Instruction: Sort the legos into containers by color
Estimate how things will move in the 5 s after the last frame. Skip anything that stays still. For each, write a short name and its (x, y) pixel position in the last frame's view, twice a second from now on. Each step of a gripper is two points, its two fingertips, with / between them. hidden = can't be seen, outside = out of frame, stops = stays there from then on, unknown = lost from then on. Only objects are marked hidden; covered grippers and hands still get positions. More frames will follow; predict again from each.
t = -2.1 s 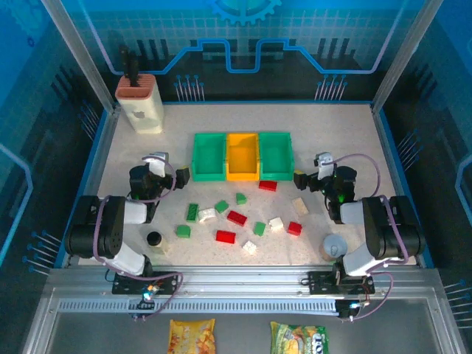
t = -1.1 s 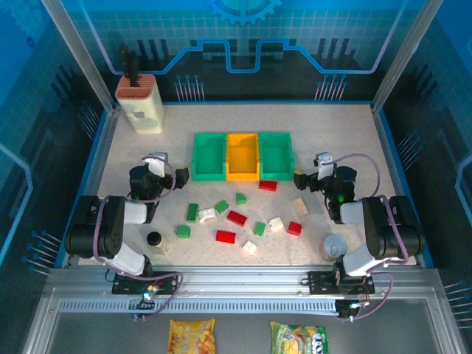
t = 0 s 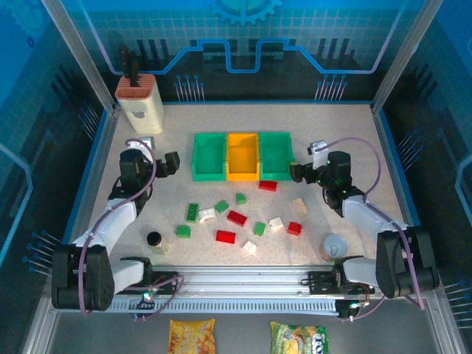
robot's right gripper: (293, 164)/(317, 156) (280, 173)/(303, 171) (263, 184)/(287, 185) (259, 188)/(282, 191) (258, 187)/(279, 190) (260, 185)/(277, 188) (259, 188)/(275, 190) (262, 186)/(278, 186) (268, 162)/(283, 162) (267, 154)/(283, 154) (266, 151)/(282, 151)

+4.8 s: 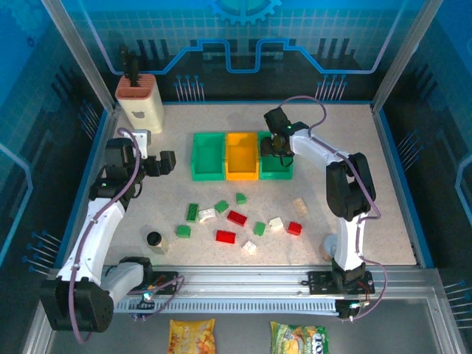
long white lego brick: (300, 206) (300, 206) (300, 206) (300, 206) (300, 206) (301, 207) (301, 208) (298, 206) (277, 186) (253, 165) (241, 157)
robot's right gripper: (266, 152)/(282, 152) (265, 151)/(283, 151) (266, 149)/(285, 148) (276, 173)/(294, 171) (287, 198)/(302, 196) (291, 205)/(303, 202) (294, 204)/(302, 203) (295, 203)/(301, 202) (271, 179)/(278, 177) (248, 156)/(254, 156) (234, 149)/(239, 149)

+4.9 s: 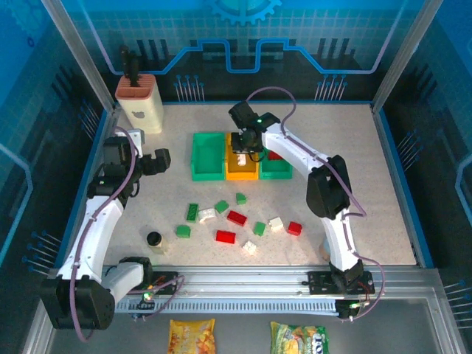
long green lego brick: (192, 212) (192, 212) (192, 212) (192, 212) (192, 212) (192, 212) (192, 212) (192, 211) (192, 209) (192, 207) (196, 193)
robot's left gripper: (137, 157)/(164, 154) (137, 157)/(164, 154) (137, 156)/(164, 153) (137, 157)/(164, 154) (147, 158)/(170, 155) (180, 180)/(199, 179) (187, 198)/(201, 199) (187, 206)/(199, 208) (188, 209)/(197, 210) (189, 206)/(196, 207) (196, 184)/(203, 185)
robot's right gripper: (237, 150)/(243, 150) (231, 150)/(236, 150) (235, 157)/(241, 157) (235, 156)/(243, 156) (235, 146)/(243, 146) (248, 156)/(257, 156) (267, 170)/(276, 170) (271, 175)/(281, 175) (274, 176)/(283, 176) stops

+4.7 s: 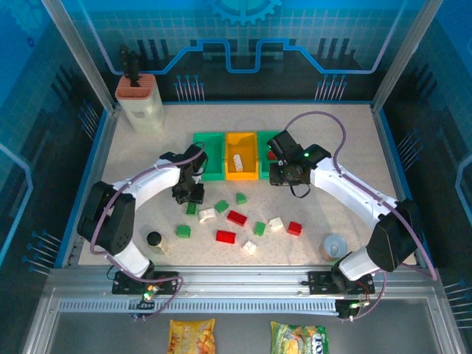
long green lego brick: (192, 206) (198, 186) (205, 165) (209, 154) (209, 157) (209, 161) stops
robot's left gripper: (190, 201)/(197, 202) (200, 174)/(207, 175) (202, 153)/(209, 153) (204, 152)/(211, 152) (206, 156)/(213, 156) (204, 160)/(214, 161) (201, 154)/(212, 154) (194, 157)/(206, 157) (186, 164)/(199, 165) stops
robot's right gripper: (275, 178)/(285, 178) (275, 177)/(284, 177) (274, 174)/(283, 174) (273, 171)/(283, 171) (273, 171)/(283, 171) (274, 170)/(283, 170) (273, 173)/(282, 173) (280, 192)/(291, 192) (282, 202)/(299, 204) (284, 217)/(304, 221) (287, 226)/(302, 230)

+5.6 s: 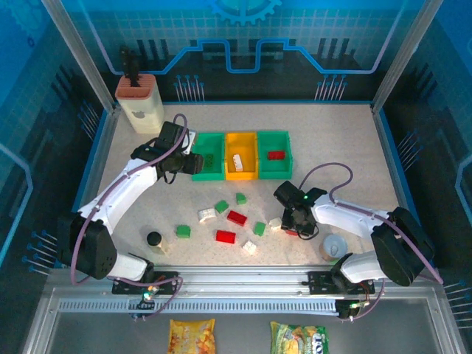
small red lego brick: (293, 229) (289, 214) (283, 186) (280, 166) (277, 161) (275, 160) (273, 161) stops
robot's left gripper: (186, 161)/(198, 164) (184, 161)/(197, 163) (182, 160)/(195, 162) (181, 159)/(193, 161) (180, 160)/(192, 161) (180, 160)/(192, 161) (180, 160)/(192, 161) (180, 160)/(193, 162) (187, 166)/(200, 167) (197, 188)/(210, 190) (177, 216)/(193, 214)
robot's right gripper: (289, 227)/(299, 230) (286, 214)/(297, 217) (280, 183)/(291, 184) (273, 162)/(283, 163) (272, 158)/(282, 159) (269, 161)/(278, 162) (267, 160)/(279, 162) (268, 152)/(280, 154) (272, 153)/(285, 154) (274, 162)/(287, 164) (274, 167)/(287, 168)

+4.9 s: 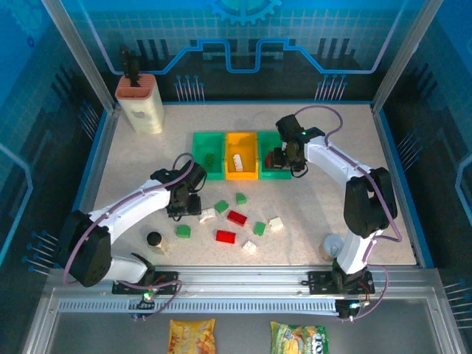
small green lego brick: (184, 232) (184, 232) (186, 232) (187, 231) (188, 229) (193, 216) (203, 184) (207, 166) (211, 148) stops
robot's left gripper: (180, 212)/(194, 211) (172, 231)/(190, 228) (178, 232)/(194, 229) (179, 233)/(194, 230) (181, 232)/(194, 230) (187, 217)/(199, 216) (196, 183)/(208, 182) (198, 156)/(209, 155) (207, 149)/(218, 148) (207, 146)/(218, 144) (209, 145)/(221, 142)
robot's right gripper: (274, 167)/(287, 168) (274, 170)/(287, 172) (274, 172)/(286, 173) (272, 174)/(284, 175) (272, 174)/(284, 175) (275, 176)/(287, 177) (282, 178)/(295, 179) (288, 182)/(302, 183) (294, 184)/(308, 185) stops

